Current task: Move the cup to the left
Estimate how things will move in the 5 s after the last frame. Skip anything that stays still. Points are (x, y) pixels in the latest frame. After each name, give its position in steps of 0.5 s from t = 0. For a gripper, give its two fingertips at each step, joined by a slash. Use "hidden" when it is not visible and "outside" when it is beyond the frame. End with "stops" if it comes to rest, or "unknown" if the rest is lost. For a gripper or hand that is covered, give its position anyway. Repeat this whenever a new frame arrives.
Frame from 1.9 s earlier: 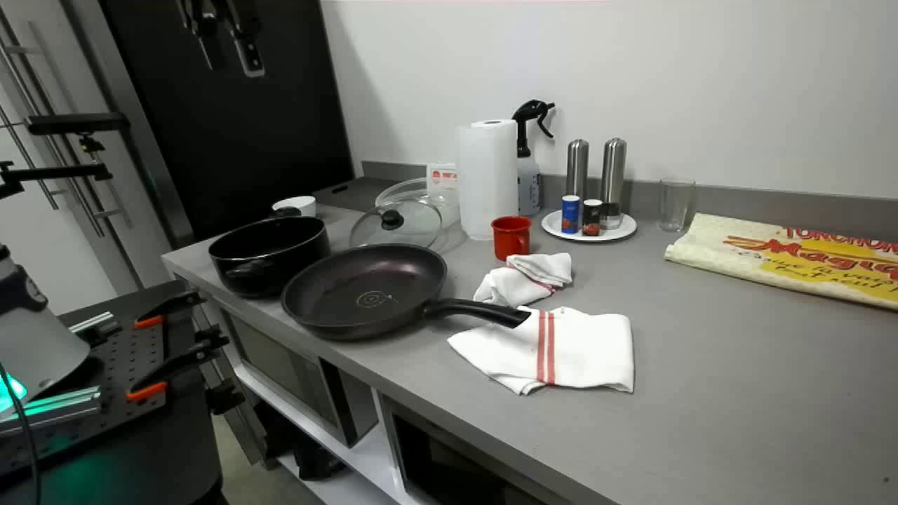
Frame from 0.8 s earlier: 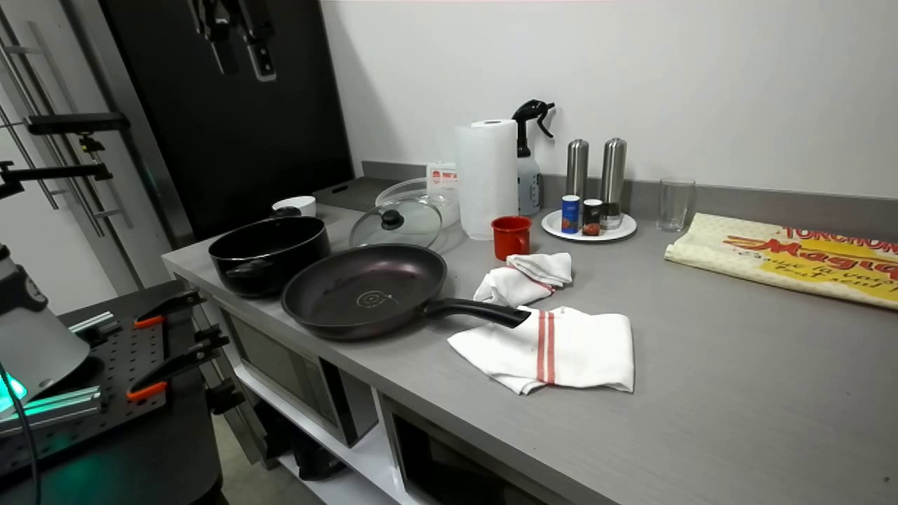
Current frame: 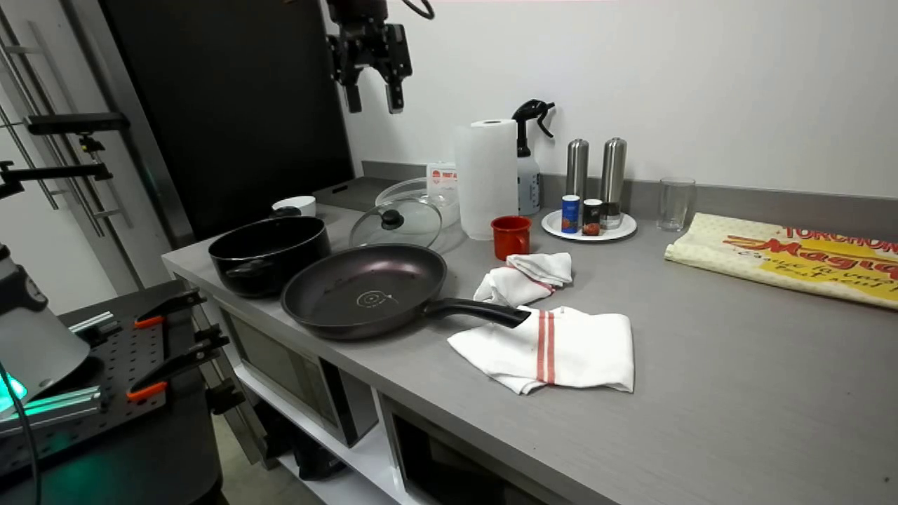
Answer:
gripper: (396, 113)/(358, 114) (460, 142)/(416, 143) (491, 167)/(446, 171) (495, 178)/(450, 182) (495, 185)/(451, 188) (495, 210)/(453, 212) (503, 222)/(461, 223) (506, 224)/(466, 226) stops

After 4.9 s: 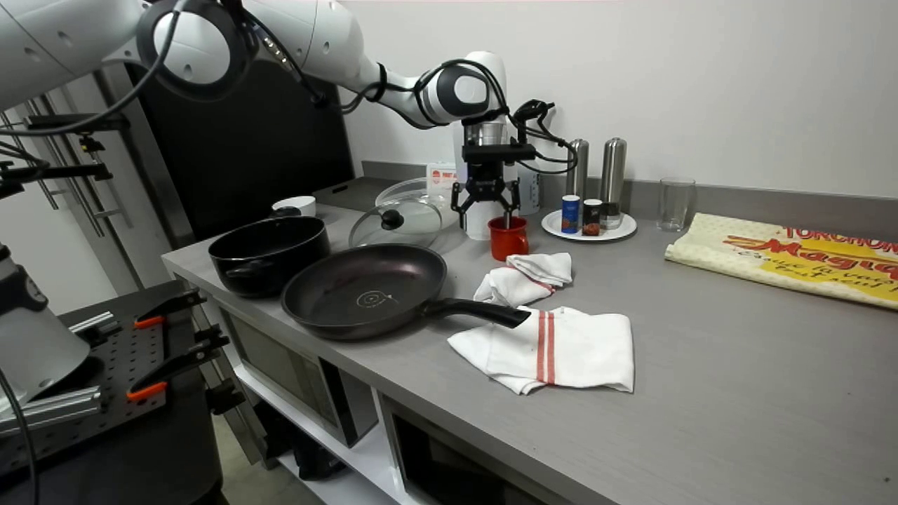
red cup: (508, 238) (508, 239) (504, 241) (501, 243) (499, 239) (497, 236) (494, 233) (498, 233) (490, 226) (478, 217) (454, 207)
gripper: (506, 230)/(468, 232) (502, 232)/(464, 234) (493, 237)/(471, 238) (487, 235)/(483, 236) (487, 234)/(483, 234) (485, 226)/(482, 227) (483, 220)/(480, 221) (488, 222)/(484, 223) (483, 215)/(480, 216) (465, 207)/(461, 208) (441, 196)/(437, 197)

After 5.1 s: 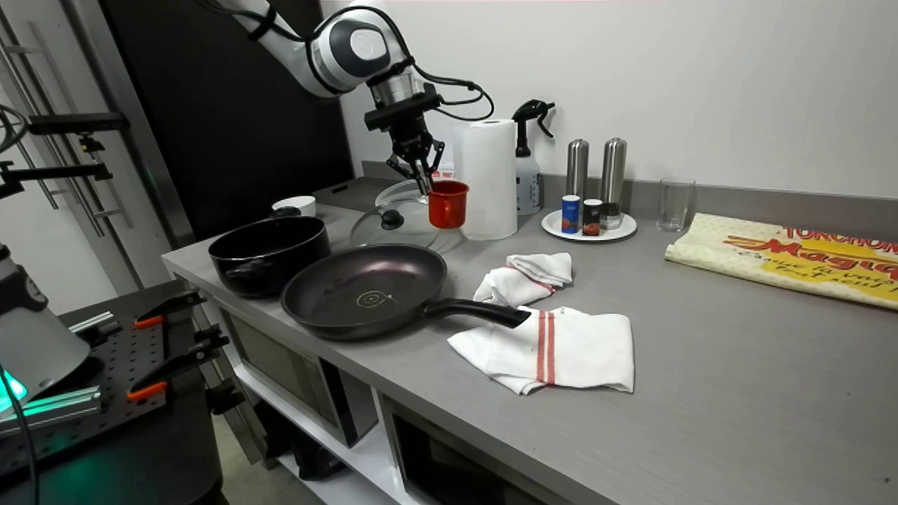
red cup: (448, 205) (425, 200) (408, 198) (394, 198) (384, 196) (374, 198) (363, 203) (359, 204) (355, 205) stops
gripper: (434, 194)/(431, 195) (412, 190)/(409, 191) (396, 187)/(393, 188) (381, 188)/(378, 189) (372, 187)/(369, 189) (361, 191)/(358, 193) (353, 193)/(350, 194) (348, 194)/(346, 195) (343, 198)/(341, 199) (344, 198)/(341, 199) (336, 199)/(333, 200)

